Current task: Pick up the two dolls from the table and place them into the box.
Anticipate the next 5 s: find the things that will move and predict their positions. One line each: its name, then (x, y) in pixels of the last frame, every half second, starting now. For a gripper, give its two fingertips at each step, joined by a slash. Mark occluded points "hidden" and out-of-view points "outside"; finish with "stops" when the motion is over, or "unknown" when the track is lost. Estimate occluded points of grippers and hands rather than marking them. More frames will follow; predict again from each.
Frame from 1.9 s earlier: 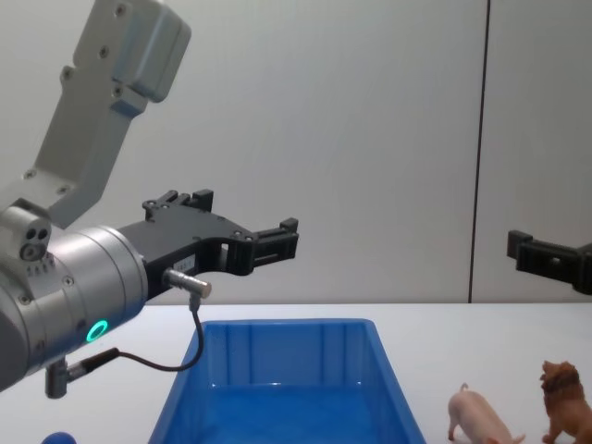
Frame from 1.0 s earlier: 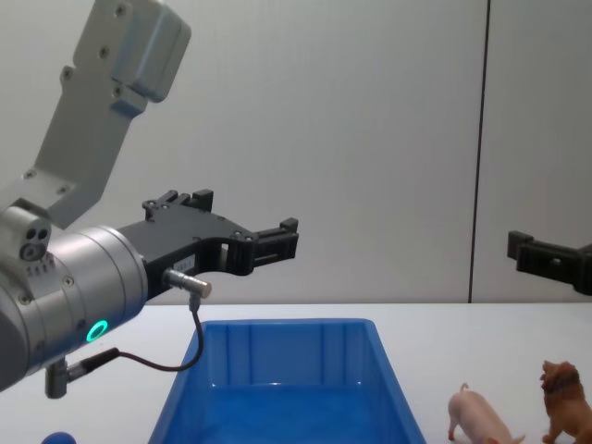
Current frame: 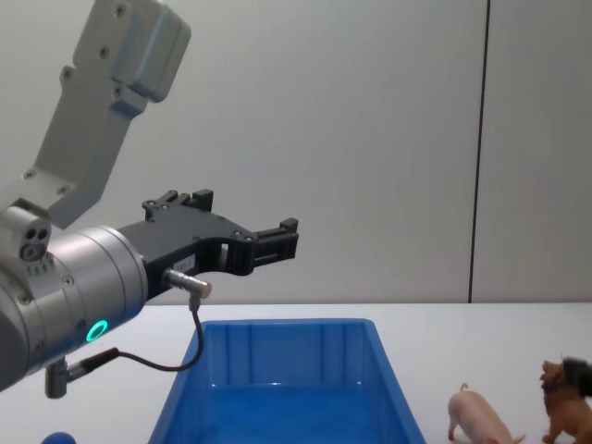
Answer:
brown lion figurine: (574, 411) (574, 411) (574, 411) (564, 392) (531, 309) (432, 266) (310, 345) (262, 389) stops
right gripper: (569, 371)/(590, 348) (564, 422)/(590, 396) (561, 438)/(590, 419) (565, 416)/(590, 402) (528, 328)/(556, 317) (431, 285)/(460, 276) (353, 299)/(392, 286) (308, 311)/(368, 292) (362, 315)/(426, 293) (425, 355)/(495, 333) (455, 409)/(529, 386)

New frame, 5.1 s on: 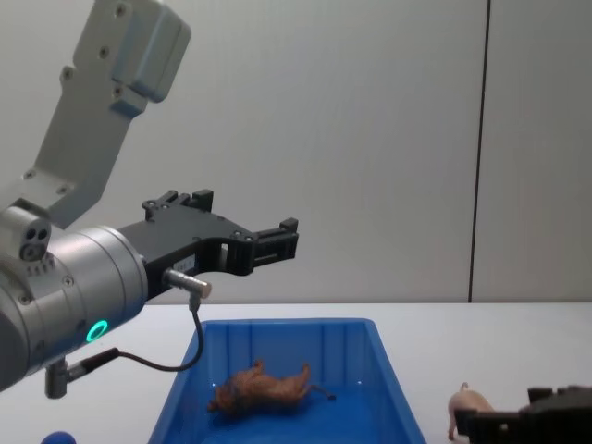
pink pig figurine: (482, 422) (482, 422) (477, 405) (455, 318) (376, 276) (343, 321) (309, 367) (275, 413) stops
left gripper: (204, 198)/(290, 228) (204, 198)/(290, 228) (204, 198)/(290, 228) (204, 198)/(290, 228) (204, 198)/(290, 228) (204, 198)/(290, 228) (204, 198)/(290, 228) (204, 198)/(290, 228) (170, 211)/(257, 241) (72, 278)/(169, 304) (10, 368)/(113, 388)
right gripper: (460, 421)/(534, 397) (460, 442)/(512, 430) (472, 427)/(511, 413) (449, 338)/(488, 326) (372, 295)/(411, 282) (383, 311)/(431, 292) (395, 327)/(451, 302) (406, 343)/(471, 313) (431, 350)/(495, 318) (438, 352)/(503, 320) (440, 352)/(504, 320)

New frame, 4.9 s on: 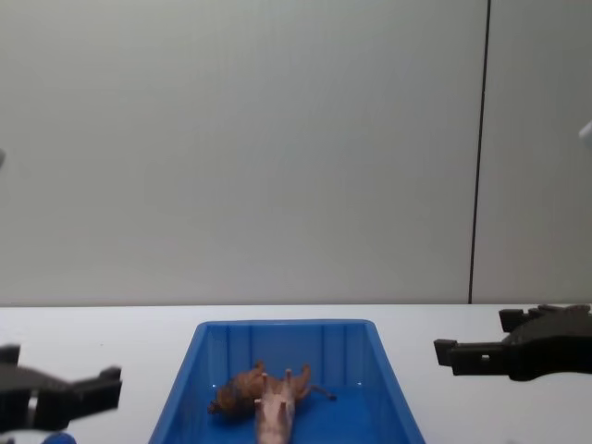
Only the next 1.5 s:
blue round-topped toy: (59, 441) (59, 441) (57, 441) (54, 415)
left gripper: (10, 354)/(113, 377) (11, 421)/(111, 433) outside (29, 400)/(80, 415)

